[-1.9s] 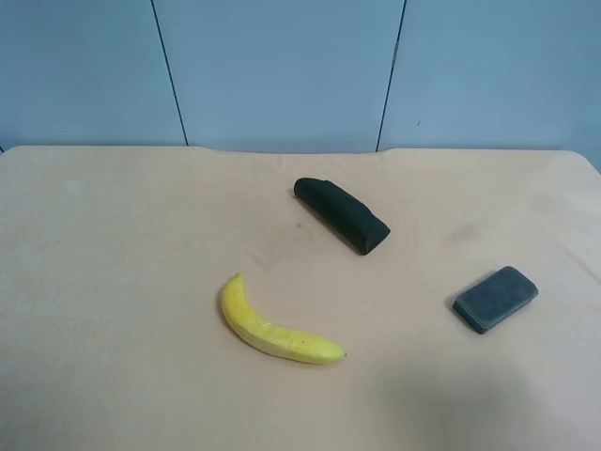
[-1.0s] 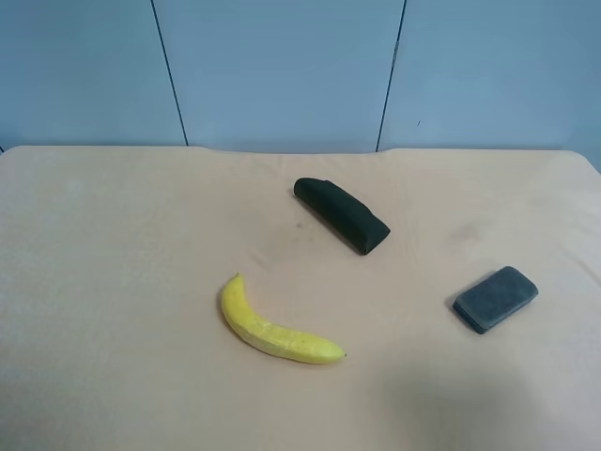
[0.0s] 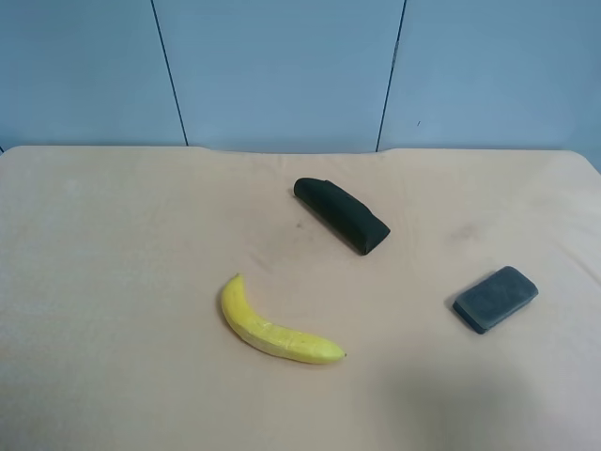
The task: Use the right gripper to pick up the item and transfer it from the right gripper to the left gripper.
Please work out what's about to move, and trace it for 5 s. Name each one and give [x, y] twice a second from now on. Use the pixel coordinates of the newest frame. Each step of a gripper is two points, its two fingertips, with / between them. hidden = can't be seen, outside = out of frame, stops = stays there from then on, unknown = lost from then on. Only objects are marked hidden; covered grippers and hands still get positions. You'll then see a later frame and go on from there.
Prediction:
right gripper: outside outside [550, 222]/[599, 315] [527, 223]/[599, 307] [508, 251]/[593, 325] [513, 276]/[586, 354] [477, 281]/[538, 354] [445, 285]/[497, 354] [441, 292]/[494, 360] [439, 295]/[493, 362] [436, 291]/[491, 357]

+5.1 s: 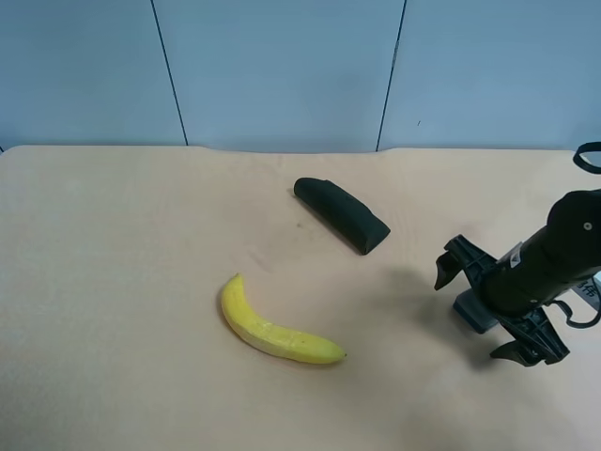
dark felt board eraser: [496, 300] [496, 300] [496, 300] [496, 300] [496, 300] [494, 299] [496, 289] [501, 270] [495, 248] [461, 196] [402, 189]
right gripper: [436, 289]/[490, 355] [438, 288]/[493, 355] [447, 290]/[505, 356] [452, 288]/[515, 350] [449, 289]/[507, 344] [463, 298]/[489, 326] [467, 286]/[495, 316] [478, 266]/[508, 301] [474, 241]/[501, 280] [444, 186]/[458, 220] [409, 190]/[416, 221]

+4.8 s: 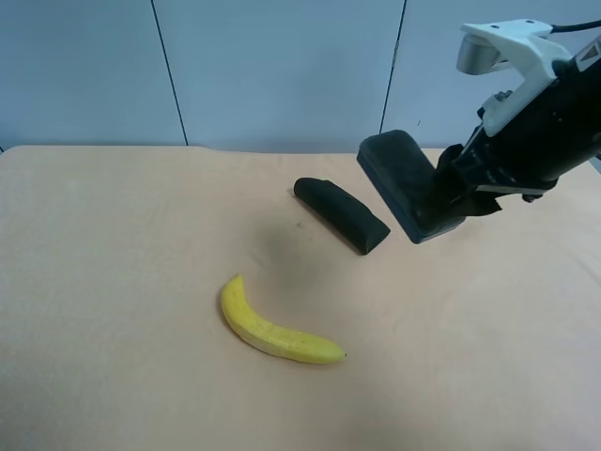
dark felt board eraser: [410, 186] [383, 196] [355, 207] [331, 207] [301, 207] [235, 242] [167, 242] [104, 236] [59, 252] [65, 249] [75, 251]
left gripper: outside outside outside outside outside outside [67, 180]/[31, 254] [72, 165]/[47, 257] [63, 185]/[45, 253] [62, 213]/[52, 245] [63, 216]/[52, 247]
right gripper: [415, 186]/[422, 217] [397, 199]/[403, 229] [378, 212]/[384, 241] [358, 214]/[363, 241] [329, 214]/[330, 241] [272, 249]/[273, 277] [214, 255]/[212, 284] [161, 255]/[158, 287] [128, 276]/[124, 311] [139, 256]/[129, 317] [164, 213]/[138, 332]

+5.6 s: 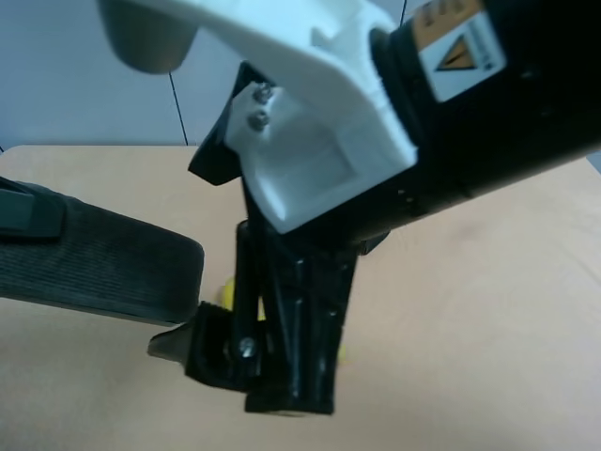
dark felt board eraser: [86, 253] [86, 253] [86, 253] [86, 253] [86, 244] [83, 215] [93, 175] [129, 170] [126, 183] [101, 207] [77, 231]
left gripper: [63, 219]/[53, 250] [63, 219]/[53, 250] [63, 219]/[53, 250] [63, 219]/[53, 250] [64, 211]/[54, 242] [67, 184]/[56, 216] [84, 148]/[74, 180] [123, 146]/[113, 169] [123, 137]/[100, 168] [102, 124]/[58, 172] [81, 111]/[17, 177]
right gripper: [191, 165]/[148, 349] [363, 212]/[332, 380] [540, 265]/[519, 417] outside outside outside outside outside outside outside outside

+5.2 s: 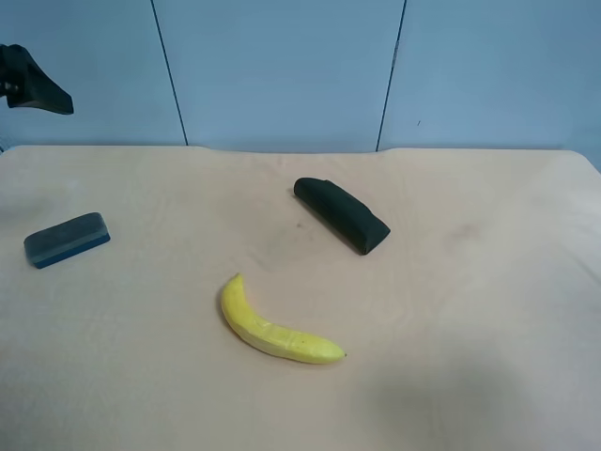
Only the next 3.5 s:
left gripper: [72, 106]/[0, 179] [44, 96]/[0, 179] outside outside outside outside outside outside

